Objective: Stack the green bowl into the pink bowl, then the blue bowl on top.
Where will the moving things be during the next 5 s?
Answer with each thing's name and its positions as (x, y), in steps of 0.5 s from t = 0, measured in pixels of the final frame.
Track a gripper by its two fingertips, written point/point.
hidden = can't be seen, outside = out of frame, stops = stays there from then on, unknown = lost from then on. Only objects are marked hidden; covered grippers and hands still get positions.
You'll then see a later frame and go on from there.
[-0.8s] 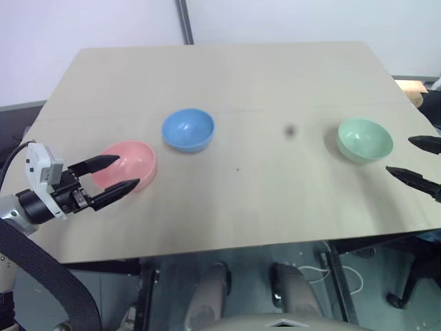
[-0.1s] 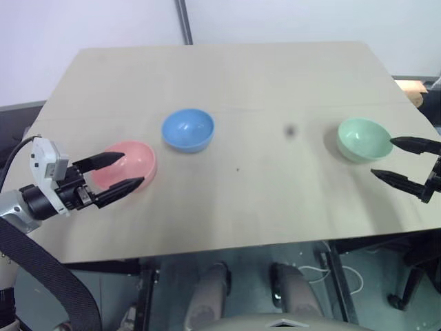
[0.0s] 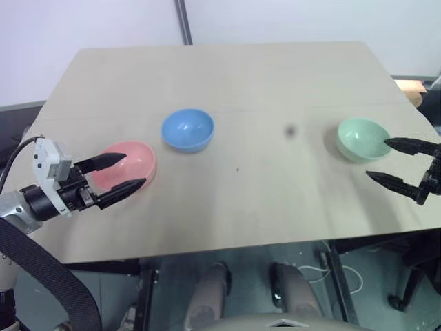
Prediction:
pink bowl: (125, 166) (125, 166) (125, 166) (129, 165) (156, 165) (199, 162) (243, 158) (243, 158) (243, 158) (243, 158) (247, 158)
green bowl: (365, 140) (365, 140) (365, 140) (365, 140) (365, 140) (365, 140) (365, 140) (363, 139) (362, 129) (291, 117) (257, 139)
left gripper: (127, 155)/(147, 179) (124, 155)/(148, 178) (126, 168)/(148, 196) (136, 175)/(152, 196) (166, 175)/(174, 190) (208, 167)/(208, 191) (249, 159)/(241, 191) (219, 132)/(227, 166) (208, 128)/(220, 163) (186, 124)/(204, 151) (171, 117)/(191, 145)
right gripper: (384, 141)/(365, 172) (340, 139)/(328, 174) (320, 140)/(311, 177) (321, 140)/(311, 178) (327, 140)/(313, 176) (339, 142)/(318, 173) (350, 143)/(324, 170) (352, 136)/(328, 157) (348, 135)/(336, 145) (289, 134)/(274, 142) (259, 119)/(244, 148)

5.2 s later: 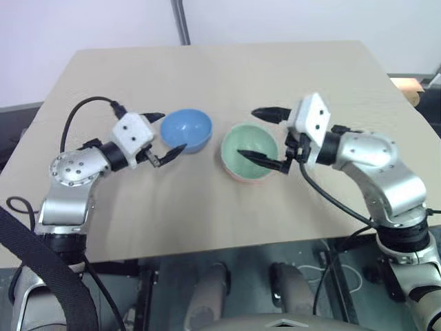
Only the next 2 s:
blue bowl: (187, 130) (187, 130) (206, 94) (245, 141) (250, 149)
left gripper: (165, 114)/(187, 144) (183, 137)/(185, 153) (205, 116)/(211, 126) (241, 139)/(236, 163) (207, 122)/(219, 153)
right gripper: (251, 112)/(237, 150) (283, 112)/(261, 145) (298, 114)/(274, 144) (321, 118)/(294, 145) (320, 135)/(298, 163)

